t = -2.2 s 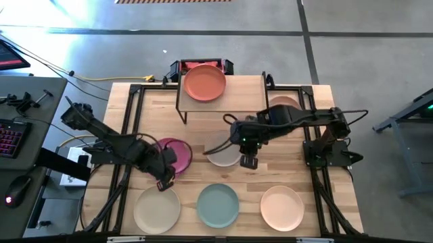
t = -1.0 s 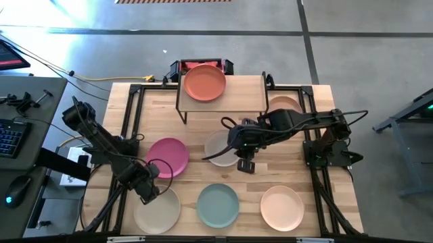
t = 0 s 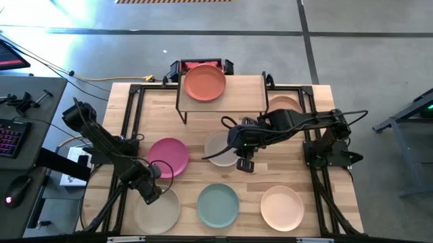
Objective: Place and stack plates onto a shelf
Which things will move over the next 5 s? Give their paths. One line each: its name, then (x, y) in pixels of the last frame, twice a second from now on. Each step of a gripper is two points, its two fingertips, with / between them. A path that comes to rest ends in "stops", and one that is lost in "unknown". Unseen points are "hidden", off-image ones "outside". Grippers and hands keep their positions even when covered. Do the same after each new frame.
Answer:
beige plate: (157, 210) (157, 210) (158, 210) (160, 209) (168, 199) (183, 178) (190, 163) (196, 154) (197, 152) stops
robot's left gripper: (145, 186)/(148, 191) (146, 188)/(149, 193) (149, 191)/(149, 191) (149, 194)/(149, 194) (153, 181)/(153, 181) (168, 162)/(168, 163) (173, 150)/(173, 150) (179, 139)/(179, 139) stops
robot's right gripper: (235, 152)/(235, 149) (235, 152)/(235, 149) (235, 152)/(235, 149) (235, 153)/(235, 149) (227, 151)/(228, 148) (220, 145)/(222, 141) (215, 139)/(219, 133) (212, 146)/(216, 140) (214, 144)/(216, 140) stops

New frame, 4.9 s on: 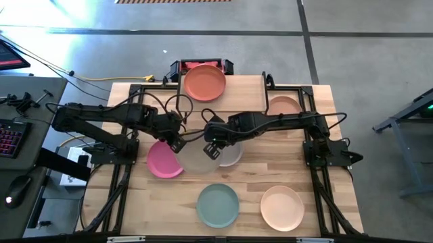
beige plate: (198, 151) (203, 149) (203, 140) (202, 98) (207, 51) (208, 49) (206, 67) (204, 76) (204, 78) (205, 80) (205, 82)
robot's left gripper: (178, 137)/(180, 139) (178, 134)/(181, 138) (174, 124)/(178, 127) (173, 118)/(177, 122) (172, 113)/(176, 116) stops
robot's right gripper: (215, 141)/(215, 141) (220, 139)/(220, 139) (217, 126)/(217, 126) (218, 86)/(218, 86) (228, 32)/(228, 32) (224, 46)/(224, 46) (219, 64)/(219, 64) (221, 71)/(221, 71) (221, 74)/(221, 74) (219, 75)/(221, 74) (223, 76)/(226, 75)

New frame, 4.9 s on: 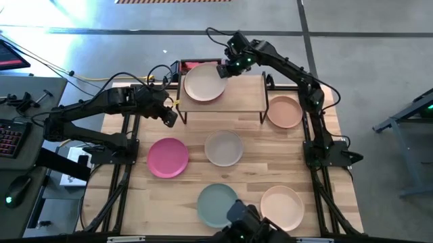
magenta plate: (168, 157) (168, 157) (168, 157) (168, 157) (168, 157) (168, 158) (168, 158) (163, 157) (158, 158) (160, 161) (170, 160)
robot's left gripper: (171, 111)/(175, 113) (171, 110)/(175, 113) (171, 126)/(174, 129) (168, 141)/(172, 144) (164, 158)/(167, 162) (159, 172)/(161, 177) (159, 175)/(161, 180) (159, 174)/(161, 179) (162, 177)/(162, 178) stops
robot's right gripper: (221, 76)/(225, 75) (223, 76)/(226, 75) (228, 98)/(231, 97) (225, 125)/(227, 123) (224, 150)/(226, 146) (221, 171)/(224, 167) (220, 175)/(222, 171) (219, 175)/(222, 170) (219, 174)/(222, 170) (218, 169)/(221, 165) (207, 151)/(210, 148)

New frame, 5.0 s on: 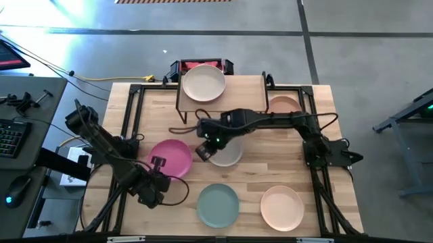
magenta plate: (170, 160) (179, 156) (184, 148) (186, 145) (187, 144) (188, 146) (193, 142) (196, 135) (197, 121) (200, 94) (208, 76)
robot's left gripper: (162, 180)/(162, 180) (168, 176)/(168, 176) (173, 167)/(173, 167) (175, 164)/(175, 164) (176, 162)/(176, 163) (175, 162)/(174, 166) (178, 162)/(177, 167) (176, 153)/(175, 157) (174, 141)/(174, 146) (174, 126)/(175, 131) (175, 117)/(177, 122)
robot's right gripper: (207, 151)/(210, 148) (203, 143)/(207, 141) (203, 141)/(207, 139) (205, 139)/(209, 136) (207, 137)/(208, 137) (208, 137)/(208, 137) (211, 128)/(211, 128) (213, 117)/(213, 117) (209, 110)/(209, 110) (217, 77)/(217, 77) (227, 62)/(227, 62)

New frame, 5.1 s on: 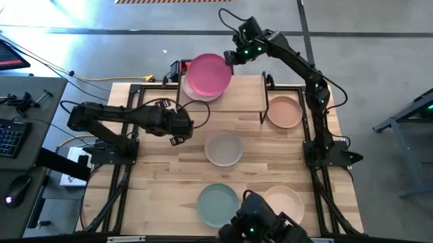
magenta plate: (208, 75) (205, 80) (203, 82) (203, 83) stops
robot's right gripper: (226, 63)/(226, 63) (221, 68)/(221, 68) (221, 73)/(221, 73) (219, 73)/(221, 73) (220, 73)/(223, 72) (220, 73)/(222, 73) (218, 75)/(221, 75) (220, 72)/(223, 72) (219, 76)/(222, 75) (220, 79)/(223, 78) (234, 79)/(237, 77)

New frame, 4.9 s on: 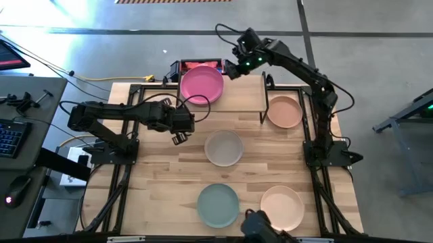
robot's right gripper: (228, 76)/(231, 75) (257, 90)/(259, 87) (272, 104)/(274, 101) (280, 121)/(282, 118) (281, 128)/(283, 126) (277, 127)/(279, 124) (278, 128)/(280, 125) (281, 129)/(283, 126) (284, 113)/(286, 109) (284, 80)/(287, 77) (286, 60)/(290, 59)

